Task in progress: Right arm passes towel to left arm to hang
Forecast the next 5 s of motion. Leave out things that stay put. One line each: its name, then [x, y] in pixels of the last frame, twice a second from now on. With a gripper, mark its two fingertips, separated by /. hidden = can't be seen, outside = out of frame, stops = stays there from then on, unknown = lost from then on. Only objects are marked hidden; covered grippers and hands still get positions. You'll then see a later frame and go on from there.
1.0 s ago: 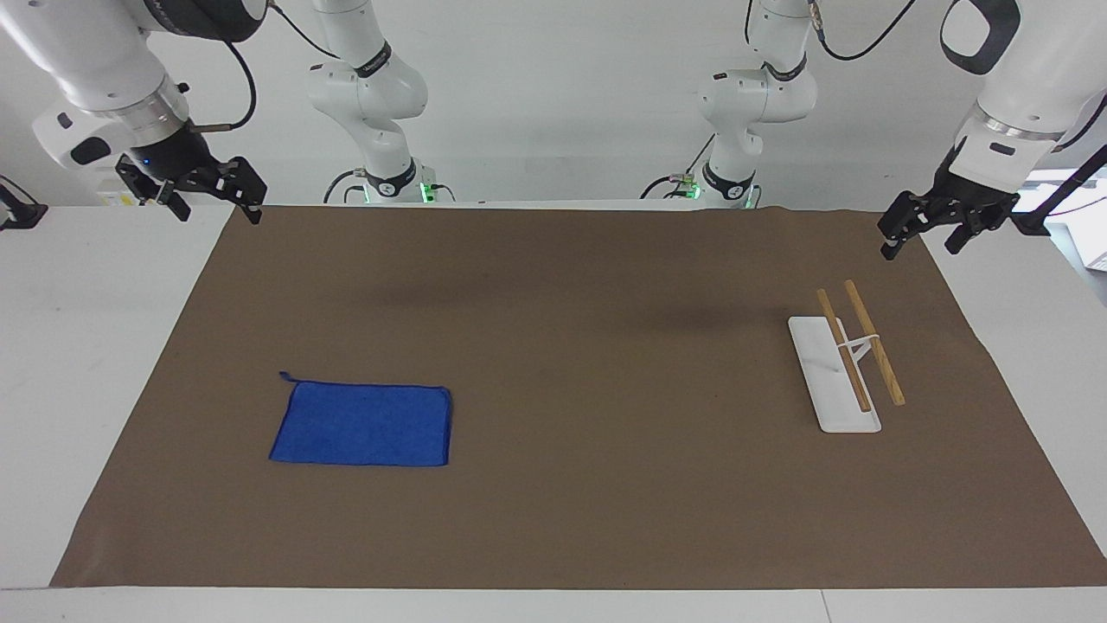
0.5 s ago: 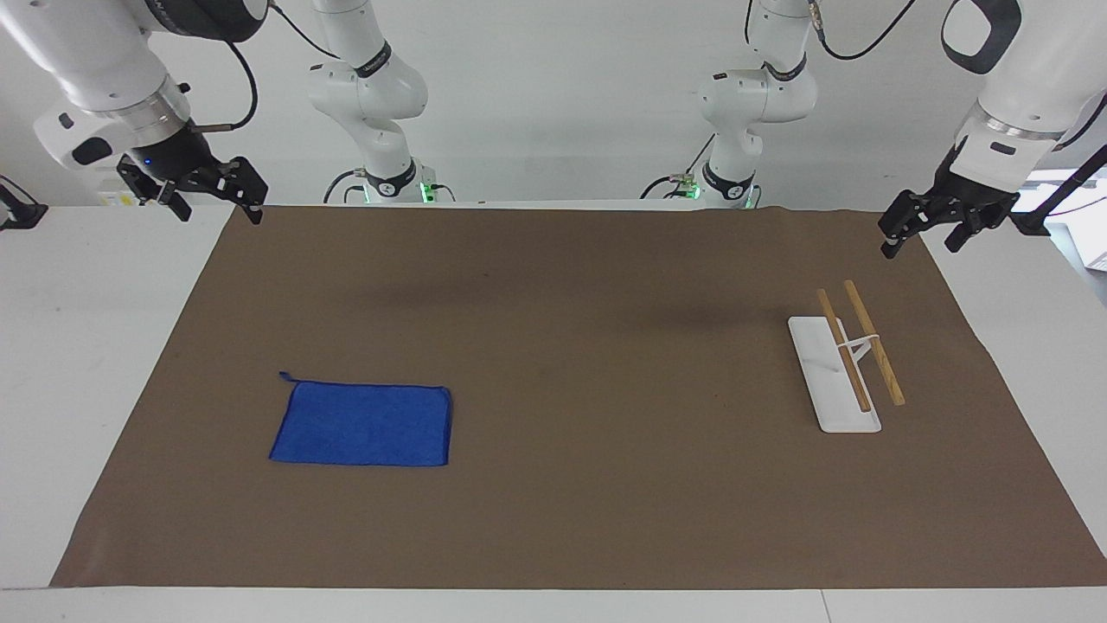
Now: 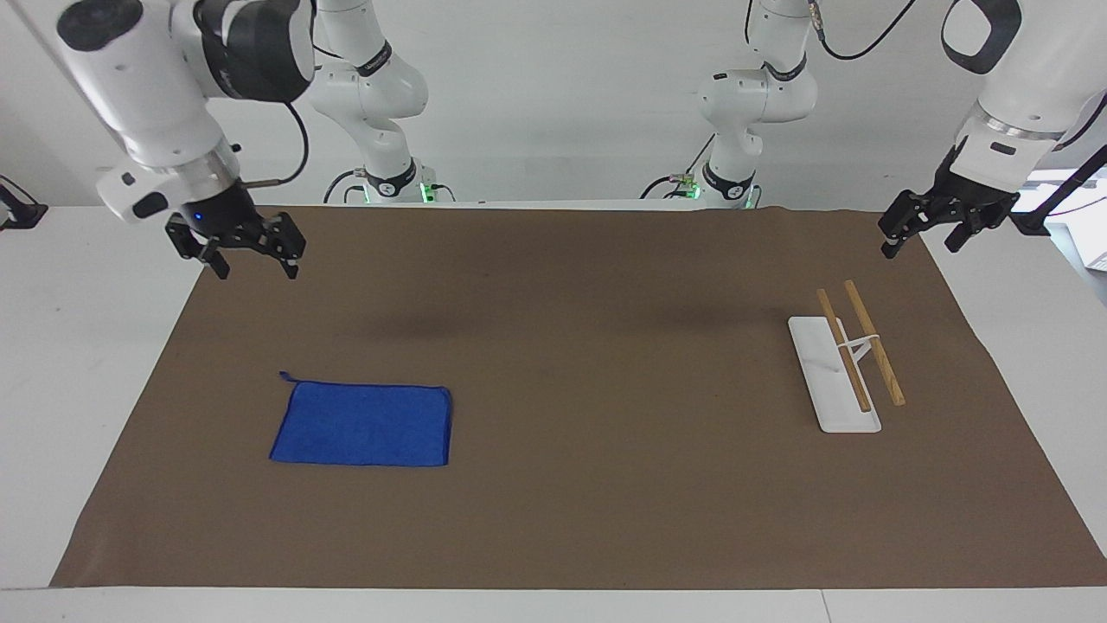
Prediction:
blue towel: [362, 424] [362, 424] [362, 424] [363, 424] [363, 424] [412, 392] [534, 346] [607, 319] stops
robot's left gripper: [893, 253]/[952, 247] [893, 253]/[952, 247] [893, 253]/[951, 247] [893, 253]/[952, 247] [893, 253]/[951, 247] [877, 255]/[934, 246] [810, 284]/[852, 263] [693, 320]/[717, 288] [672, 332]/[687, 297] [651, 327]/[657, 295] [648, 315]/[649, 310]
robot's right gripper: [224, 271]/[288, 270] [322, 381]/[375, 382] [335, 392]/[381, 391] [340, 391]/[375, 390] [355, 392]/[358, 392] [400, 357]/[403, 357] [545, 299]/[548, 299] [618, 275]/[620, 276] stops

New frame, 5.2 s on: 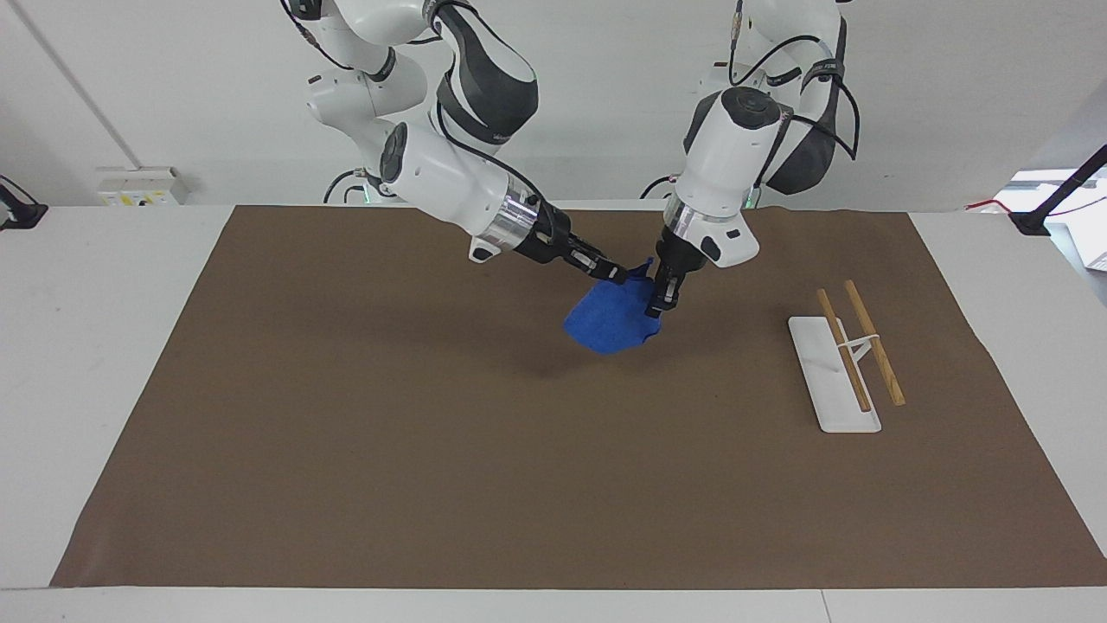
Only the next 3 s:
blue towel: [614, 315] [636, 333] [710, 354] [821, 359] [867, 359] [868, 362] [849, 369]
robot's left gripper: [653, 316]/[653, 314] [663, 324]/[663, 322] [740, 330]/[741, 328] [877, 342]/[878, 340] [927, 335]/[928, 334] [936, 351]/[941, 341] [938, 322]/[962, 295]
robot's right gripper: [623, 276]/[624, 277] [594, 284]/[615, 293] [407, 357]/[454, 363] [244, 314]/[307, 321] [204, 197]/[273, 204] stops

